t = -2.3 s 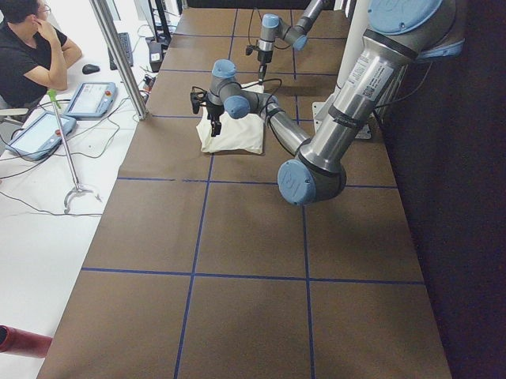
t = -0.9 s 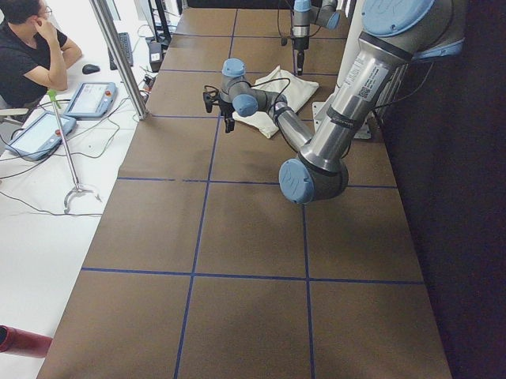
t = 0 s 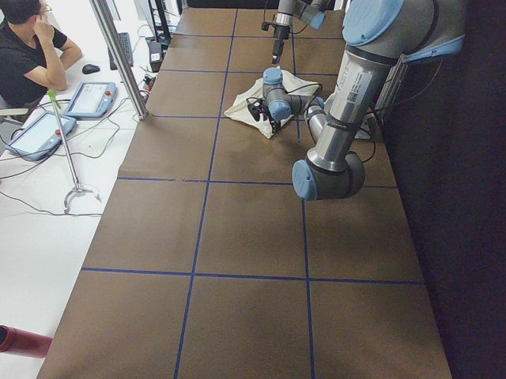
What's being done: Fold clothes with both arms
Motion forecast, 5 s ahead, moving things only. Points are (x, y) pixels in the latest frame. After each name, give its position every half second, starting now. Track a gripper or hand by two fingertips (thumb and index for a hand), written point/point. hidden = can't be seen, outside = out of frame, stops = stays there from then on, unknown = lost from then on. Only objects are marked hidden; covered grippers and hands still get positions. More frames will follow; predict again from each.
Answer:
cream cloth garment: (271, 101) (271, 101) (271, 101) (263, 106) (252, 112) (241, 118) (238, 119) stops
robot's left gripper: (274, 132)/(266, 120) (274, 138)/(266, 127) (272, 138)/(268, 132) (265, 135)/(264, 134) (229, 136)/(228, 135) (196, 129)/(196, 128) (188, 131)/(188, 129) (187, 135)/(186, 121) (202, 131)/(202, 115) (216, 126)/(216, 110) (218, 126)/(218, 110)
robot's right gripper: (274, 65)/(277, 64) (274, 65)/(277, 64) (273, 66)/(276, 65) (273, 66)/(276, 65) (273, 66)/(276, 65) (271, 65)/(274, 64) (271, 66)/(274, 65) (270, 69)/(273, 67) (268, 86)/(270, 78) (273, 107)/(273, 97) (277, 109)/(276, 97)

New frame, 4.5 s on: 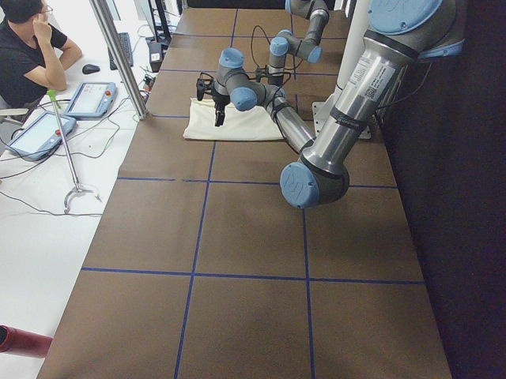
robot's left gripper: (217, 126)/(217, 110) (219, 126)/(218, 110) (219, 127)/(219, 111) (221, 128)/(221, 111) (225, 128)/(225, 111) (225, 128)/(225, 111) (225, 128)/(225, 112) (225, 128)/(225, 112) (226, 128)/(226, 111) (228, 127)/(228, 110) (231, 125)/(231, 109)
robot's right gripper: (273, 107)/(273, 97) (277, 109)/(276, 97) (277, 106)/(276, 95) (277, 103)/(276, 91) (272, 96)/(271, 84) (267, 92)/(266, 80) (267, 103)/(265, 91) (270, 104)/(267, 92) (268, 102)/(266, 90) (264, 97)/(263, 85) (258, 91)/(258, 79)

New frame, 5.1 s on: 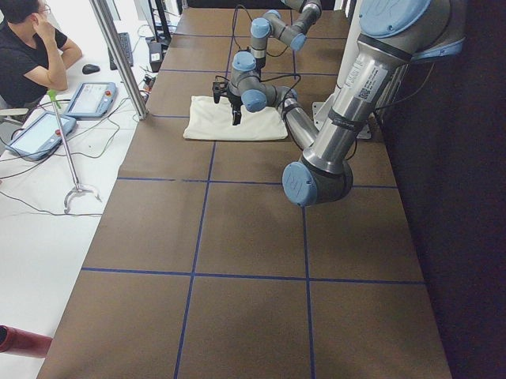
robot's left gripper: (234, 125)/(233, 108) (267, 124)/(259, 110) (283, 136)/(275, 126) (289, 140)/(282, 132) (289, 139)/(283, 132) (287, 137)/(285, 135) (287, 134)/(287, 134) (291, 129)/(290, 129) stops
robot's right gripper: (258, 90)/(257, 78) (258, 89)/(258, 80) (261, 89)/(263, 81) (262, 90)/(263, 82) (262, 90)/(263, 82) (262, 90)/(264, 82) (264, 91)/(266, 83) (275, 102)/(282, 94) (283, 108)/(292, 100) stops

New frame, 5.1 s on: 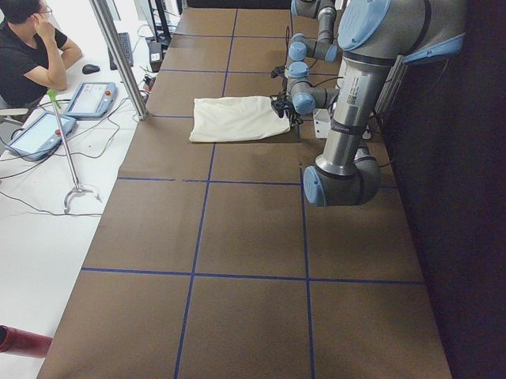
cream cloth garment: (240, 119) (240, 119) (240, 119) (240, 119) (241, 119) (249, 120) (252, 121) (243, 121) (237, 123) (231, 124) (229, 123)
human hand on the left: (34, 20)/(36, 14) (33, 20)/(35, 14) (35, 21)/(36, 15) (44, 23)/(46, 18) (53, 27)/(56, 23) (56, 47)/(60, 47) (58, 61)/(63, 65) stops
robot's left gripper: (292, 128)/(292, 127) (292, 128)/(292, 128) (292, 128)/(292, 128) (292, 128)/(292, 128) (293, 127)/(293, 126) (305, 125)/(305, 124) (301, 119)/(300, 119) (265, 111)/(265, 110) (230, 121)/(230, 120) (219, 130)/(219, 129) (207, 133)/(206, 129)
robot's right gripper: (281, 109)/(290, 101) (282, 109)/(291, 102) (283, 109)/(290, 103) (284, 106)/(284, 106) (284, 105)/(284, 104) (296, 100)/(297, 99) (288, 95)/(288, 95) (257, 88)/(257, 88) (227, 97)/(227, 97) (217, 103)/(218, 103) (207, 97)/(214, 94)

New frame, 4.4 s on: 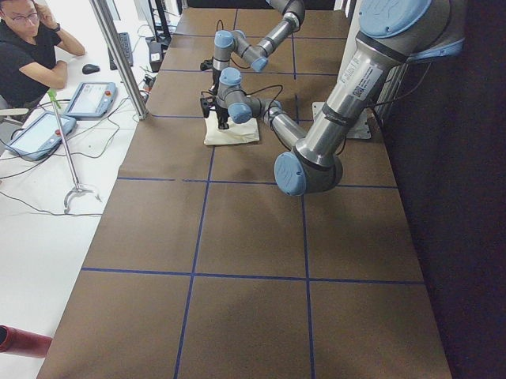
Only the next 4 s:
robot's left gripper: (221, 129)/(221, 129) (210, 132)/(209, 130) (197, 139)/(193, 125) (184, 162)/(186, 143) (158, 227)/(174, 206) (176, 282)/(193, 256) (188, 296)/(202, 268) (204, 279)/(211, 250) (208, 276)/(214, 248)
robot's right gripper: (218, 103)/(219, 103) (209, 99)/(215, 96) (201, 88)/(211, 83) (205, 56)/(211, 49) (225, 19)/(224, 10) (247, 5)/outside (250, 4)/outside stops

